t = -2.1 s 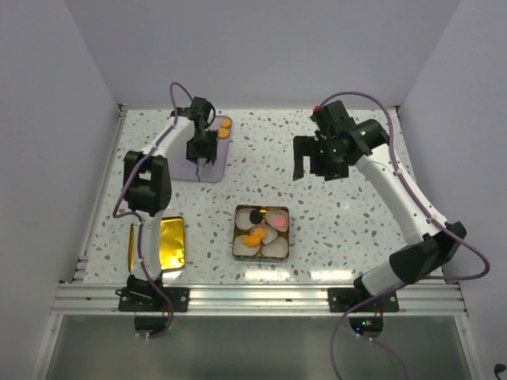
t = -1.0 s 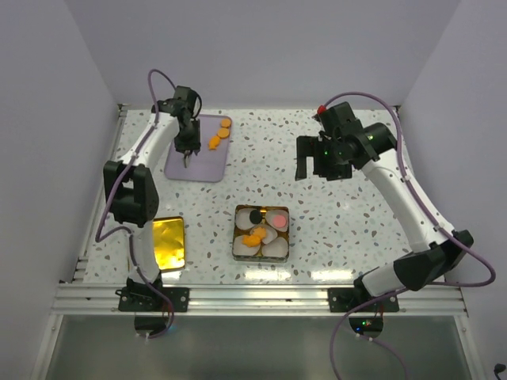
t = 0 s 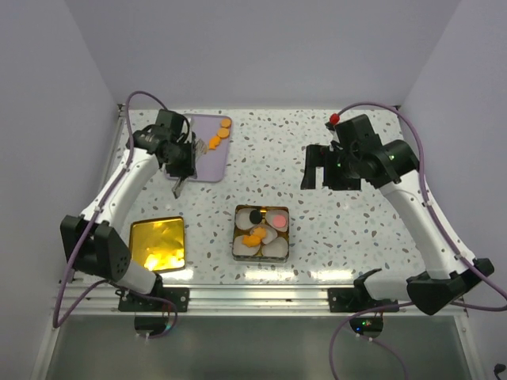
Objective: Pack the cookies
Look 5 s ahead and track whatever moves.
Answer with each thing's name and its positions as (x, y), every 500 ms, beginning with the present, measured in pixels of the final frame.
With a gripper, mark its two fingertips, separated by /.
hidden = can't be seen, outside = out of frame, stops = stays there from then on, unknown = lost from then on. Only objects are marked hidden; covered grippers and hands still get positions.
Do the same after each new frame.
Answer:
metal tongs: (189, 170) (224, 217) (245, 253) (251, 265) (253, 265) (230, 222) (185, 181) (147, 157) (144, 164) (147, 179) (147, 179)
round orange cookie: (201, 146) (247, 190) (271, 227) (276, 238) hidden (270, 246) stops
robot's left gripper: (190, 176)/(197, 176) (224, 223)/(230, 225) (247, 262)/(253, 265) (249, 269)/(257, 273) (249, 268)/(259, 274) (234, 225)/(247, 227) (169, 178)/(182, 175) (139, 175)/(152, 170) (143, 182)/(156, 178) (146, 189)/(159, 185) (143, 190)/(160, 184)
robot's right gripper: (303, 186)/(332, 187) (303, 187)/(333, 187) (307, 192)/(337, 192) (311, 198)/(341, 197) (312, 200)/(342, 200) (314, 204)/(344, 203) (316, 205)/(347, 205) (306, 194)/(336, 194) (301, 192)/(331, 191) stops

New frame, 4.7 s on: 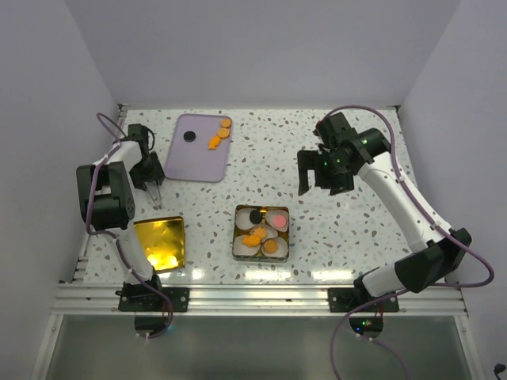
green Christmas tin lid with gold inside: (157, 245) (157, 245) (157, 245) (157, 245) (157, 245) (157, 245) (164, 238) (189, 208) (233, 162) (248, 144) (254, 144)
robot's left gripper: (145, 189)/(160, 184) (142, 190)/(161, 183) (137, 189)/(159, 181) (132, 185)/(157, 175) (172, 229)/(190, 225) (179, 235)/(190, 233) (188, 230)/(188, 230) (206, 199)/(206, 199) (237, 149)/(237, 149) (230, 134)/(230, 134) (232, 128)/(232, 128)
robot's right gripper: (301, 193)/(330, 193) (305, 193)/(335, 192) (314, 195)/(345, 195) (322, 207)/(354, 208) (321, 223)/(351, 225) (317, 219)/(347, 224) (317, 212)/(347, 218) (301, 190)/(330, 197) (262, 150)/(268, 165) (276, 128)/(261, 144) (271, 128)/(261, 135)

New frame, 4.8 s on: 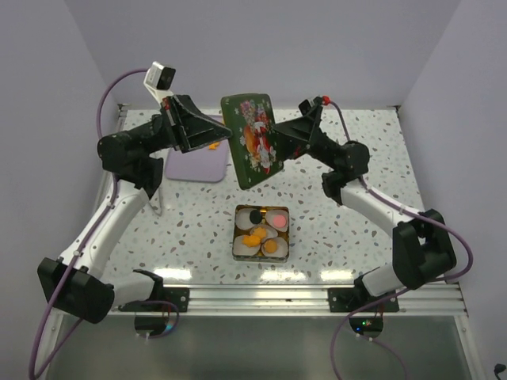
green Christmas tin lid with gold inside: (252, 141) (260, 151) (267, 160) (274, 180) (277, 214) (272, 223) (261, 225) (261, 228) stops
robot's left gripper: (232, 130)/(232, 130) (231, 127)/(231, 127) (239, 131)/(237, 128) (221, 165)/(229, 155) (209, 208)/(219, 200) (212, 226)/(221, 219) (216, 224)/(224, 218) (219, 226)/(226, 221) stops
robot's right gripper: (273, 127)/(257, 139) (280, 134)/(273, 138) (284, 151)/(282, 152) (280, 184)/(280, 185) (280, 222)/(280, 223) (277, 222)/(278, 224) (265, 224)/(265, 225) (263, 229)/(266, 233) (261, 229)/(271, 237) (264, 233)/(281, 238) (272, 234)/(293, 236)

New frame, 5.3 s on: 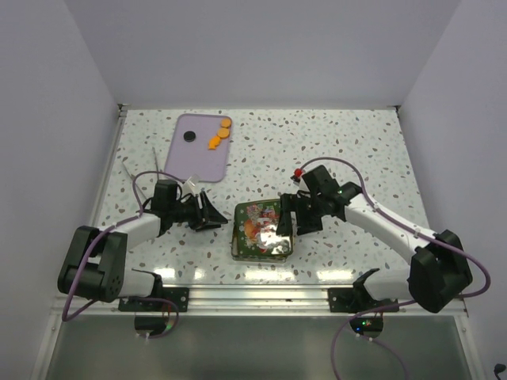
green Christmas tin lid with gold inside: (263, 230) (262, 230) (260, 229) (258, 229) (264, 214) (268, 207) (276, 199) (273, 190) (258, 174) (247, 160) (240, 157)
square cookie tin with paper cups: (260, 234) (260, 234) (258, 233) (256, 233) (260, 223) stops
robot's left gripper: (220, 225)/(227, 220) (221, 226)/(227, 221) (221, 227)/(227, 223) (221, 228)/(227, 224) (221, 229)/(227, 225) (221, 229)/(227, 225) (221, 228)/(227, 225) (223, 223)/(228, 220) (228, 208)/(231, 202) (231, 198)/(229, 184) (234, 186)/(230, 169)
robot's right gripper: (277, 233)/(297, 233) (281, 228)/(290, 228) (281, 229)/(288, 229) (279, 228)/(286, 229) (283, 211)/(289, 211) (284, 201)/(289, 201) (281, 193)/(285, 193) (273, 183)/(273, 183) (256, 161)/(257, 161) (250, 146)/(250, 146) (245, 142)/(245, 142)

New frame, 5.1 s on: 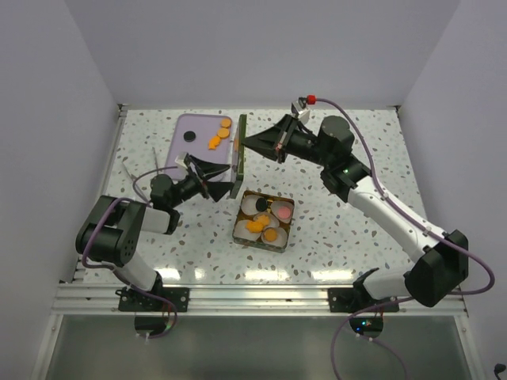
green Christmas tin lid with gold inside: (238, 156) (233, 157) (234, 158) (235, 167) (235, 174) (234, 182) (237, 192) (245, 210) (253, 216) (257, 215) (258, 213)
robot's left gripper: (234, 183)/(229, 166) (233, 168)/(226, 152) (230, 162)/(224, 149) (228, 166)/(223, 154) (227, 172)/(223, 160) (227, 181)/(223, 169) (228, 193)/(226, 181) (232, 199)/(231, 188) (247, 204)/(247, 194) (248, 205)/(248, 198) (248, 199)/(251, 195)
robot's right gripper: (243, 142)/(243, 142) (238, 140)/(238, 140) (245, 144)/(245, 145) (252, 159)/(253, 160) (251, 165)/(252, 168) (252, 176)/(254, 181) (257, 183)/(258, 189) (269, 212)/(272, 217) (277, 223)/(280, 228) (287, 217)/(290, 220) (291, 226)/(295, 230)

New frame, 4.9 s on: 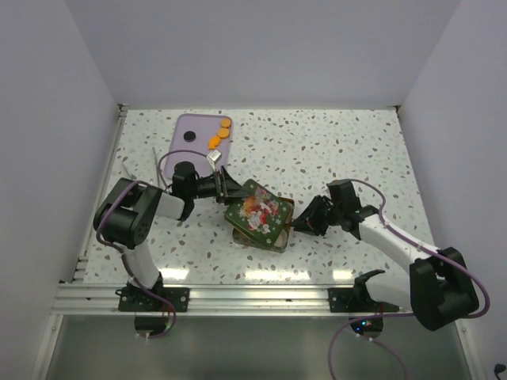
green Christmas tin lid with gold inside: (258, 212) (257, 215) (257, 217) (258, 217) (250, 222) (250, 223) (249, 216) (250, 217) stops
square cookie tin with paper cups: (264, 221) (264, 221) (263, 221) (262, 220) (261, 220) (261, 220) (261, 220) (260, 220) (257, 220) (253, 220) (253, 219)
robot's left gripper: (249, 197)/(251, 193) (245, 206)/(248, 203) (240, 207)/(246, 204) (234, 205)/(242, 202) (220, 210)/(232, 206) (222, 210)/(233, 206) (223, 204)/(235, 199) (225, 208)/(237, 201) (223, 213)/(235, 204) (226, 210)/(238, 201) (225, 209)/(239, 198)
robot's right gripper: (291, 225)/(294, 228) (292, 222)/(295, 226) (294, 229)/(298, 232) (295, 233)/(298, 236) (294, 233)/(298, 236) (294, 232)/(297, 235) (294, 231)/(297, 234) (285, 236)/(289, 239) (283, 236)/(286, 239) (277, 234)/(280, 237) (279, 232)/(283, 234)

